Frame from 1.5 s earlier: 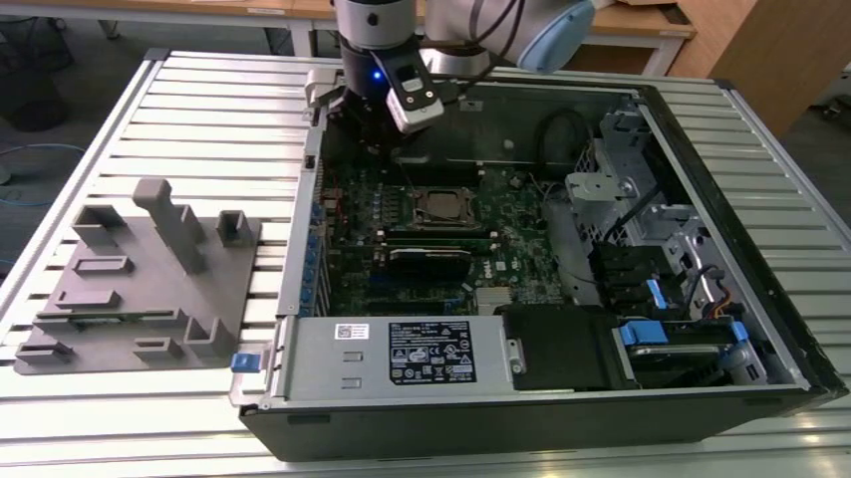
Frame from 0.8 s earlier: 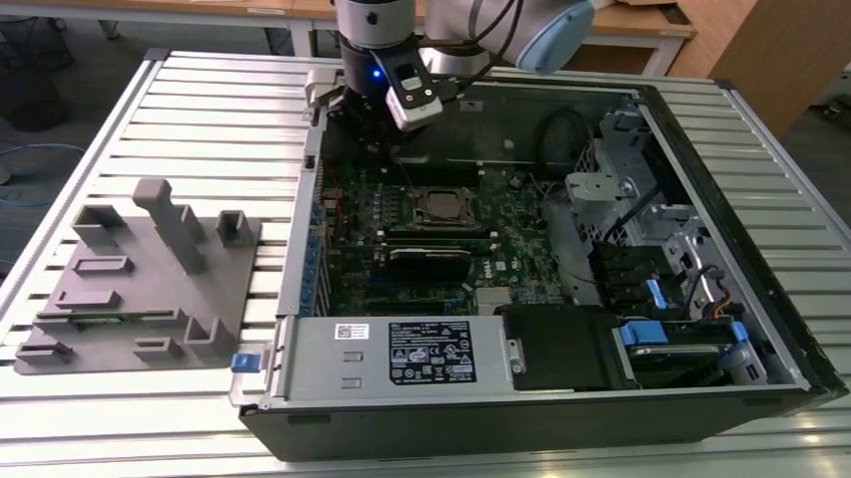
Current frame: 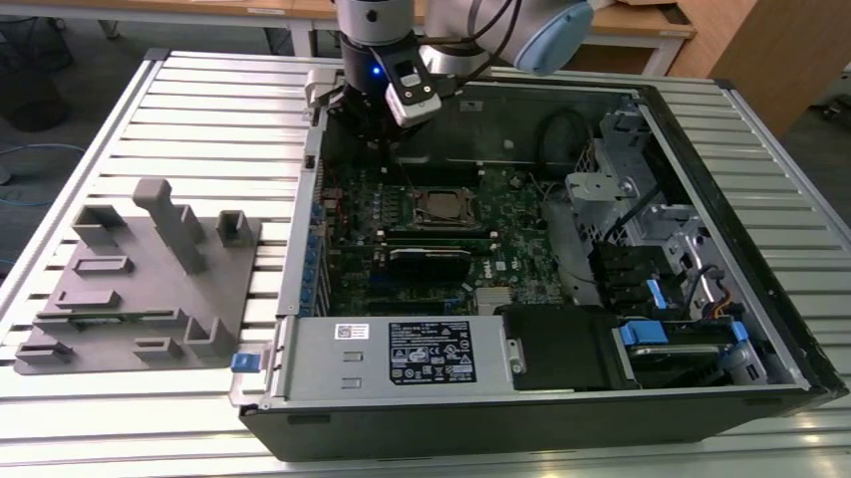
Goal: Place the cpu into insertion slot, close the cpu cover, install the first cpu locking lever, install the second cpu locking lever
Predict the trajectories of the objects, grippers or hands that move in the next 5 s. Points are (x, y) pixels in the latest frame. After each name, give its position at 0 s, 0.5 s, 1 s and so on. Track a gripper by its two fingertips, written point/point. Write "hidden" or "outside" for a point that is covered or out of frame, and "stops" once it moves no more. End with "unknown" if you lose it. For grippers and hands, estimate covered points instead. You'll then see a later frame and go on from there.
metal CPU locking lever: (403, 170) (403, 170) (403, 169) (403, 169) (404, 169) (404, 169) (405, 168) (408, 168) (414, 168) (420, 168) (428, 171)
gripper: (388, 172)/(387, 172) (388, 171)/(387, 171) (388, 169)/(387, 169) (388, 168)/(387, 168) (391, 169)/(391, 169) (392, 169)/(392, 169) (395, 171)/(395, 171) (402, 173)/(401, 173) (406, 172)/(406, 172) (413, 173)/(413, 173) (421, 175)/(421, 175)

